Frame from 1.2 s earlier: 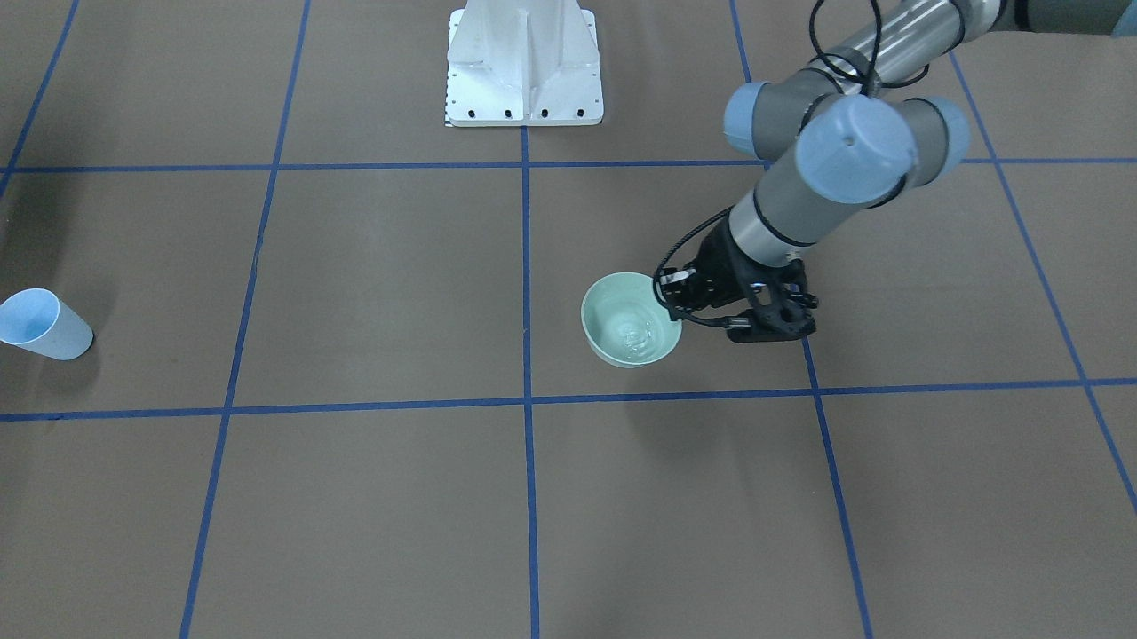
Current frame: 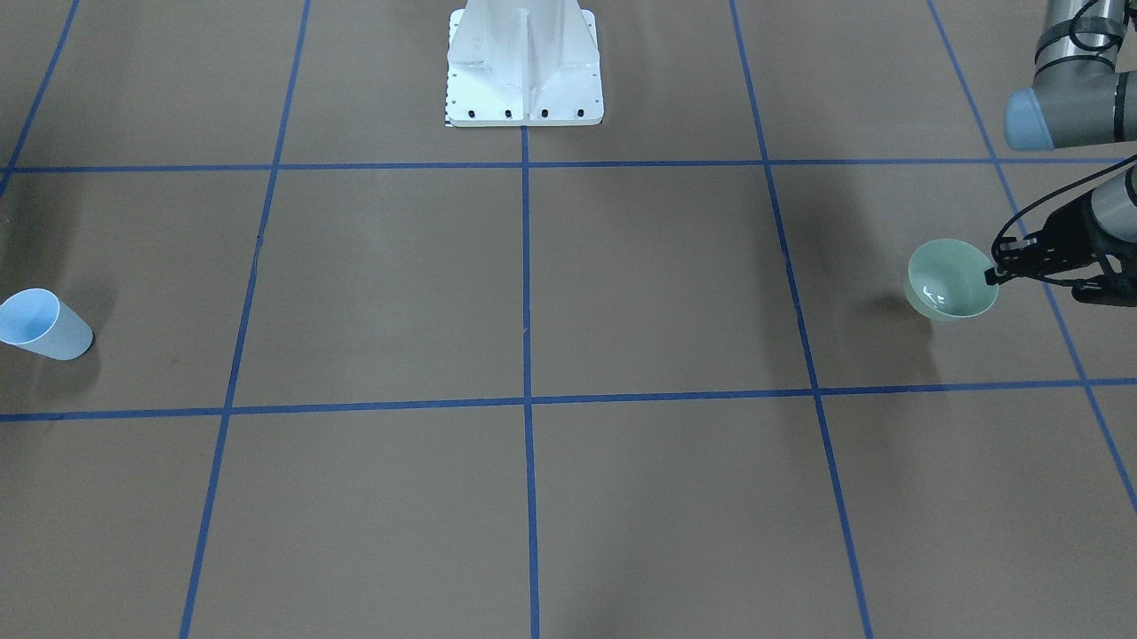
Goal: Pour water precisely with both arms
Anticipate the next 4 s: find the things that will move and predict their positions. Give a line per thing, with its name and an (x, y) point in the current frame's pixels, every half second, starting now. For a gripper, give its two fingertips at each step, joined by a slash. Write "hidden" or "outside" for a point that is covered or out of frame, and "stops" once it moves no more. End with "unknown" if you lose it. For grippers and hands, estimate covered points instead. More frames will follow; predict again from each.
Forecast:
robot's left gripper: (988, 281)/(987, 281) (998, 290)/(990, 289) (1021, 290)/(980, 287) outside/(1078, 278) outside outside outside outside outside

